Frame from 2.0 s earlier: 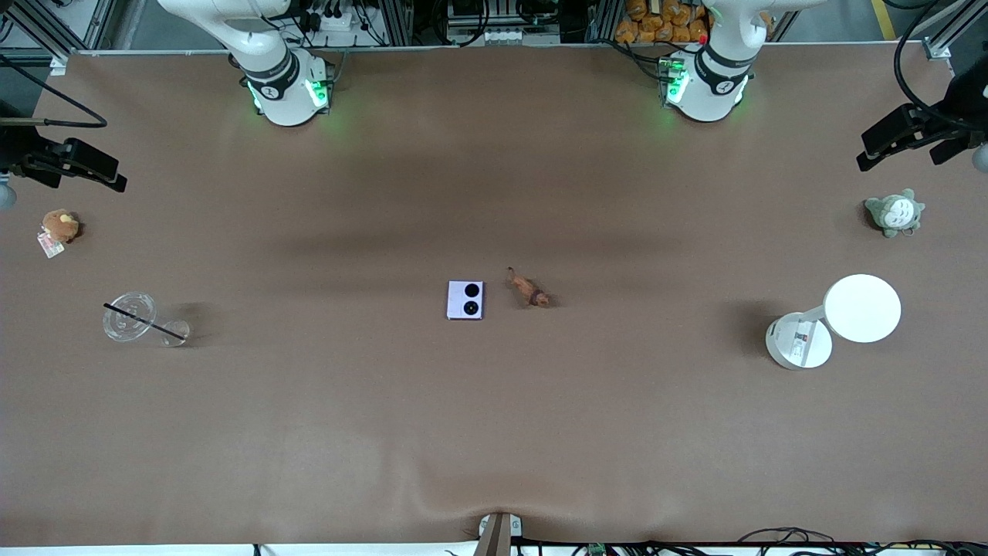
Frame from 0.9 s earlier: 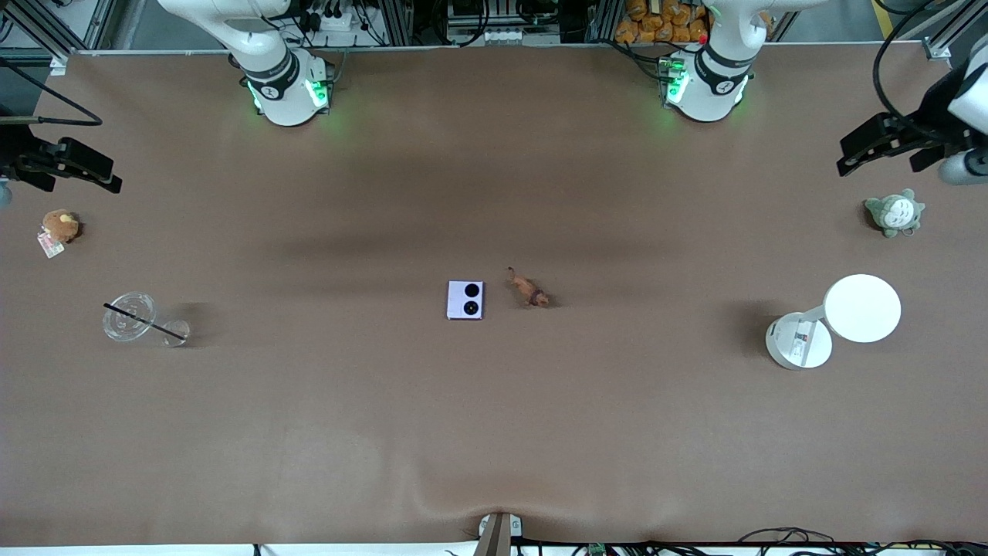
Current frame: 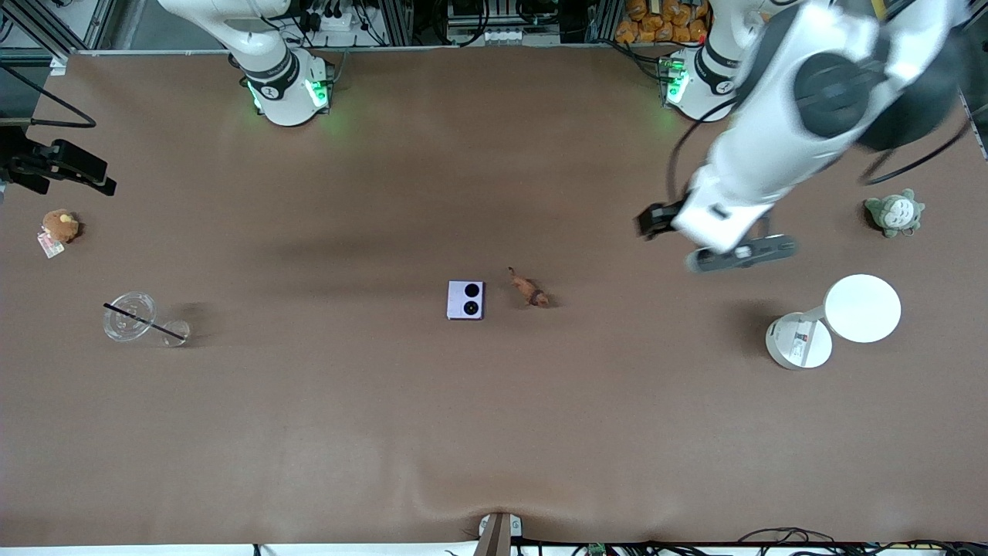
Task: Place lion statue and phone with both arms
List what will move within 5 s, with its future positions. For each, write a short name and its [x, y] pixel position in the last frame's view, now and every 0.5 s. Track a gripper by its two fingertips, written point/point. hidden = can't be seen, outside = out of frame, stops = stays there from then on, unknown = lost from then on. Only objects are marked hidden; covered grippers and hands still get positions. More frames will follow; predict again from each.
brown lion statue: [531, 290] [531, 290] [531, 290] hidden hidden hidden hidden hidden hidden [713, 297] [710, 300]
robot's left gripper: [652, 237]/[707, 227] [547, 267]/[592, 249] [528, 297]/[564, 273] [521, 307]/[551, 282] [534, 307]/[546, 296] [539, 316]/[554, 308] [609, 314]/[627, 310] [669, 309]/[689, 309] [694, 309]/[714, 309] [695, 316]/[715, 317] [692, 323]/[711, 324]
robot's right gripper: [50, 188]/[111, 189] [52, 189]/[113, 190] [55, 189]/[116, 189] [54, 190]/[114, 191] [68, 195]/[128, 194] [163, 239]/[216, 238] [310, 295]/[356, 300] [386, 316]/[430, 318] [434, 311]/[475, 311] [441, 305]/[481, 306] [440, 304]/[480, 305]

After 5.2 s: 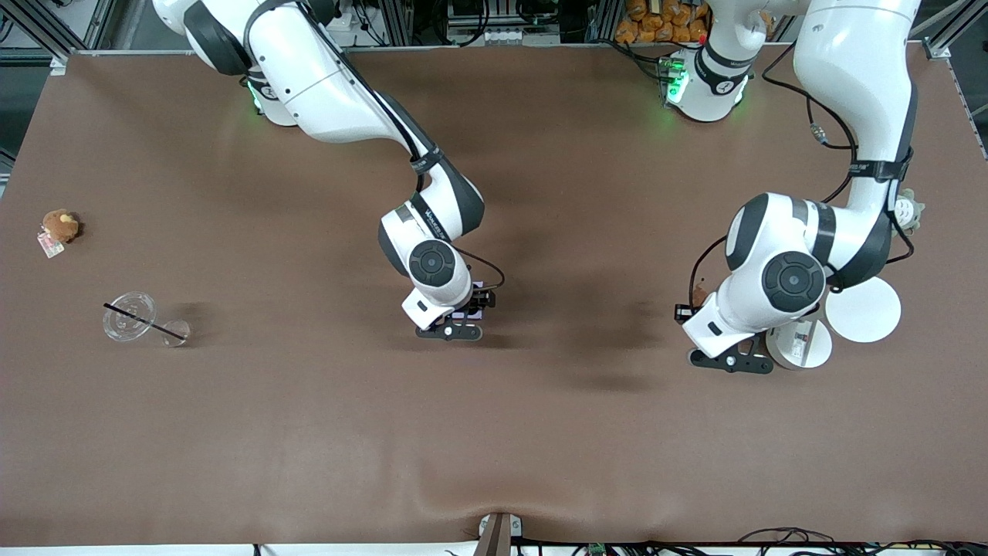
brown lion statue: [709, 303] [713, 310] [727, 318] [750, 331] stops
lavender folded phone: [465, 300] [465, 300] [462, 302] [443, 309] [372, 320] [301, 330] [248, 338] stops
robot's left gripper: [690, 325]/[709, 327] [692, 332]/[710, 335] [709, 341]/[727, 344] [734, 347]/[752, 352] [729, 346]/[761, 355] [740, 338]/[789, 347] [768, 304]/[826, 304] [797, 283]/[860, 281] [840, 253]/[907, 247] [847, 202]/[914, 195] [844, 168]/[910, 162]
robot's right gripper: [441, 304]/[480, 305] [442, 302]/[481, 303] [448, 300]/[482, 300] [425, 307]/[460, 311] [293, 333]/[330, 342] [224, 341]/[258, 346] [230, 335]/[263, 338] [225, 332]/[258, 336] [208, 341]/[247, 345] [128, 319]/[176, 319] [97, 258]/[151, 256]

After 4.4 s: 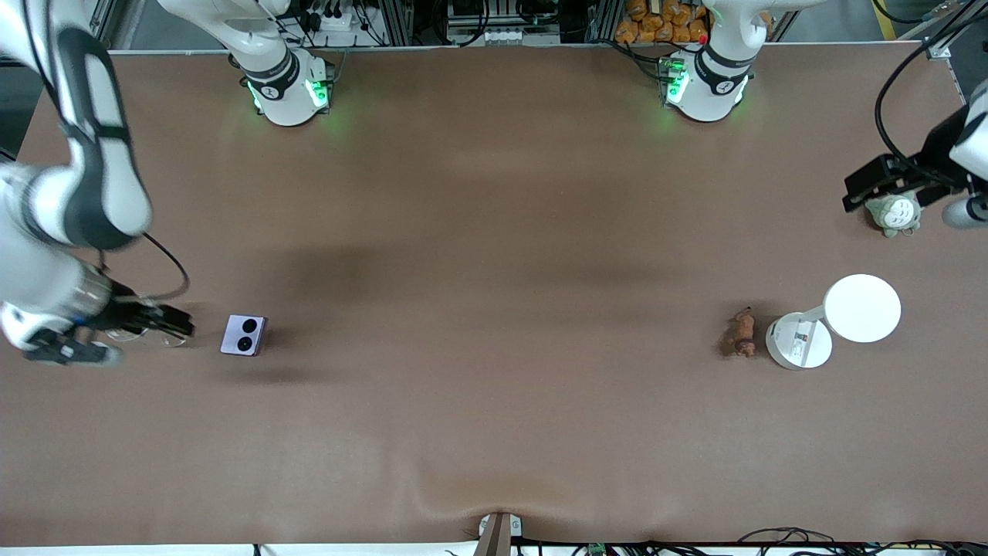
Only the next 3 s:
robot's left gripper: [849, 211]/[917, 204] [845, 171]/[910, 165] [842, 167]/[907, 161] [830, 167]/[895, 162] stops
robot's right gripper: [144, 331]/[190, 332] [96, 265]/[149, 264] [87, 230]/[143, 229] [51, 213]/[112, 214] [37, 204]/[98, 206] stops

